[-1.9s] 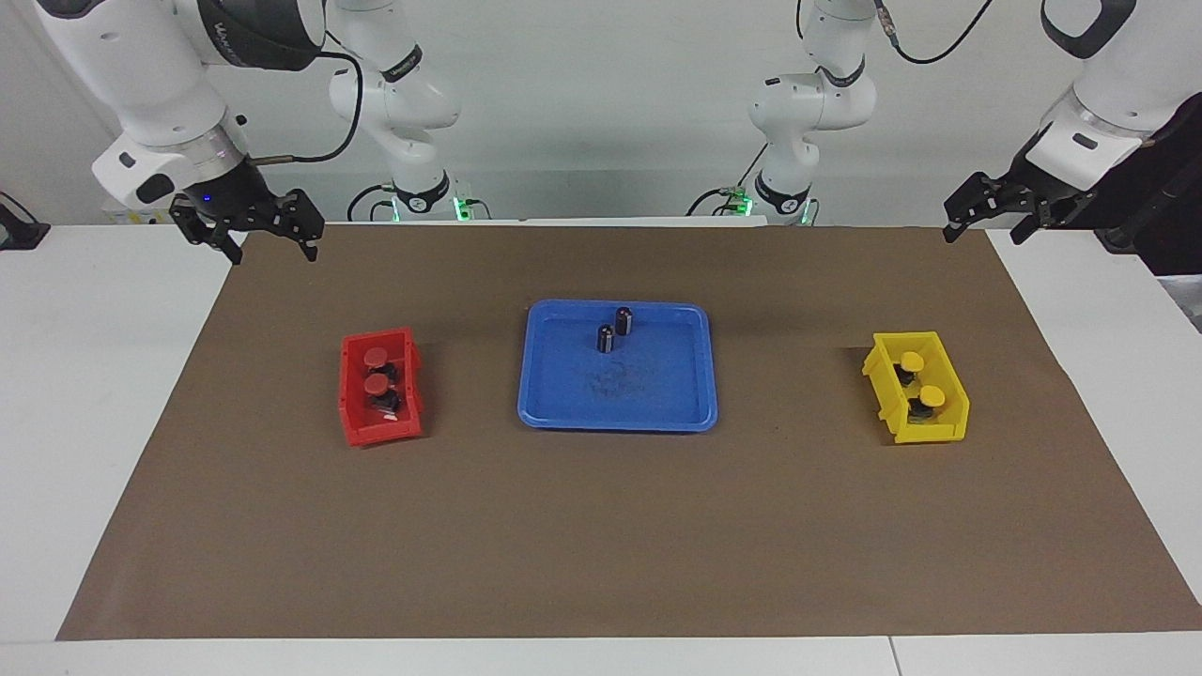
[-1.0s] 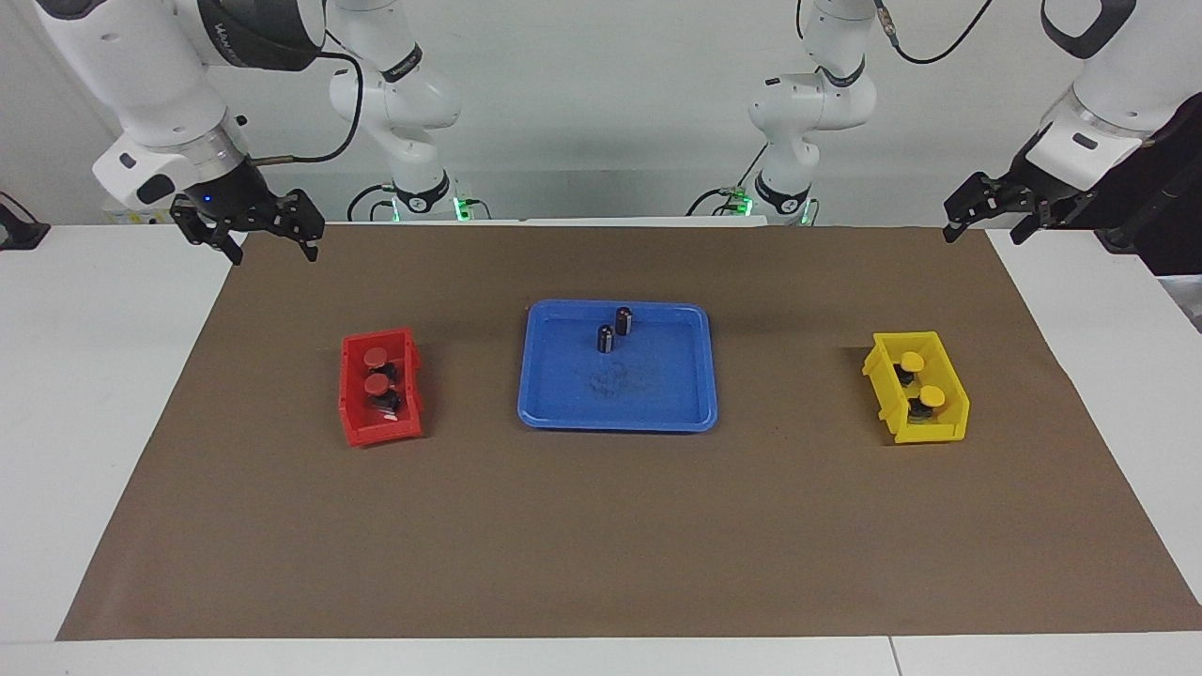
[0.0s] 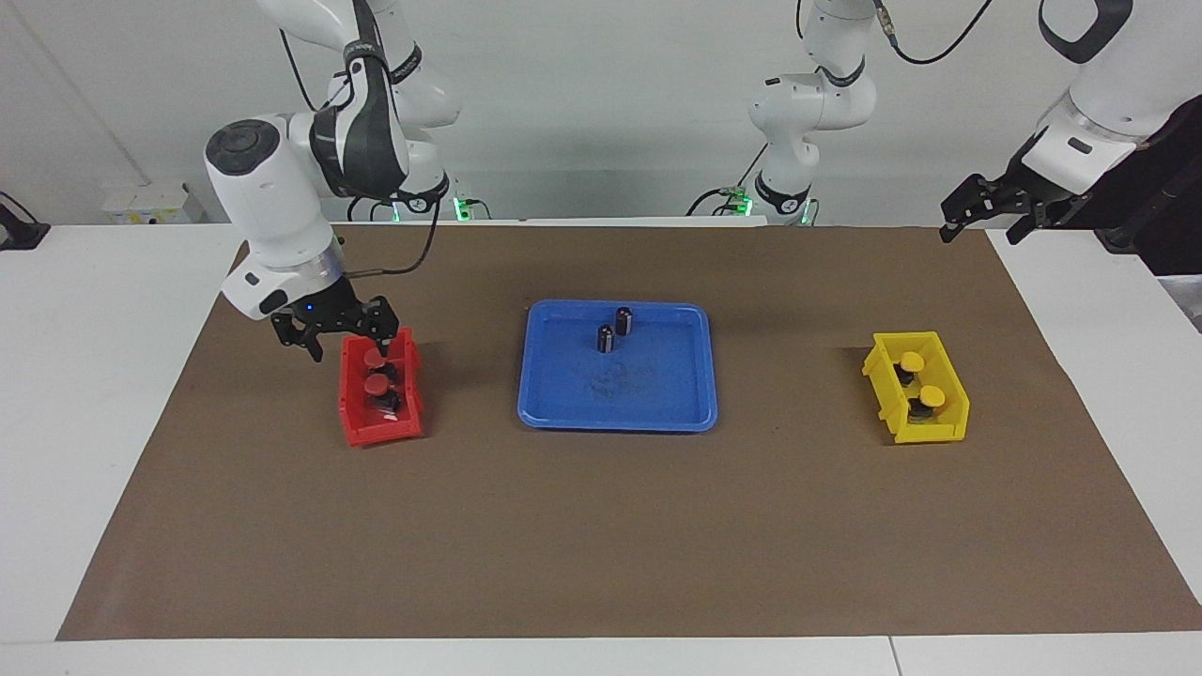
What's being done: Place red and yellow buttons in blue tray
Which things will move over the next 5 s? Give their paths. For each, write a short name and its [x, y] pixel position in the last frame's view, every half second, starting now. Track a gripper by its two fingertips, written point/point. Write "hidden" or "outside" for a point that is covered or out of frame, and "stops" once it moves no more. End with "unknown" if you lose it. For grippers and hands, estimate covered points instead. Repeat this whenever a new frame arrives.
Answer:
red push button: [383, 392] [383, 392] [383, 392] [383, 392] [380, 390] [437, 376] [541, 368] [592, 371] stops
yellow push button: [928, 402] [928, 402] [928, 402] [928, 402] [928, 402] [928, 402] [929, 402] [937, 395] [888, 385] [787, 374] [687, 363]
robot's left gripper: [949, 237]/[1011, 238] [942, 235]/[1003, 236] [939, 252]/[999, 252] [934, 292]/[989, 290] [930, 350]/[971, 348] [926, 392]/[962, 390] [918, 403]/[952, 401] [922, 402]/[944, 401] [972, 337]/[999, 336] [858, 310]/[885, 306] [678, 361]/[701, 357]
robot's right gripper: [321, 358]/[382, 354] [350, 387]/[386, 385] [355, 391]/[388, 389] [359, 397]/[392, 393] [366, 396]/[390, 394] [387, 375]/[414, 372] [554, 370]/[578, 371] [584, 372]/[607, 373] [570, 378]/[611, 380] [433, 355]/[484, 357] [356, 363]/[405, 358]

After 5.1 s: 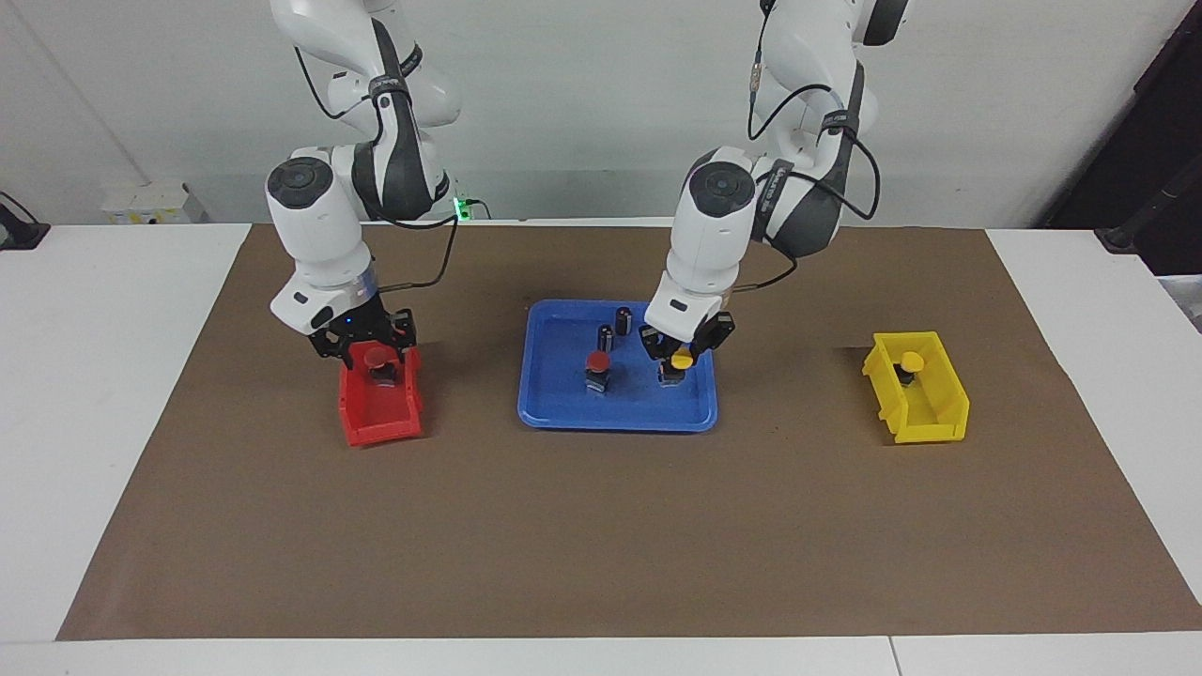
red push button: [379, 366] [379, 366] [379, 366] [379, 366] [404, 367] [475, 370] [535, 372] [558, 374] stops
yellow push button: [676, 368] [651, 375] stops
yellow push button: [909, 368] [909, 368] [909, 368] [909, 368] [909, 368] [909, 368] [911, 368] [919, 367] [890, 353] [749, 356] [703, 374]
robot's left gripper: [666, 369]/[689, 365] [642, 377]/[663, 374] [641, 358]/[683, 349] [836, 317]/[883, 309] [942, 338]/[982, 334] [909, 349]/[938, 348] [899, 366]/[927, 365] [910, 367]/[930, 366] [863, 357]/[885, 354] [714, 353]/[735, 349] [687, 379]/[706, 375]
robot's right gripper: [352, 367]/[400, 361] [355, 364]/[396, 359] [351, 364]/[391, 358] [357, 361]/[393, 356] [360, 359]/[384, 355] [408, 349]/[435, 346] [523, 364]/[547, 364] [545, 364]/[568, 363] [507, 363]/[553, 364] [336, 288]/[399, 295] [278, 252]/[344, 256]

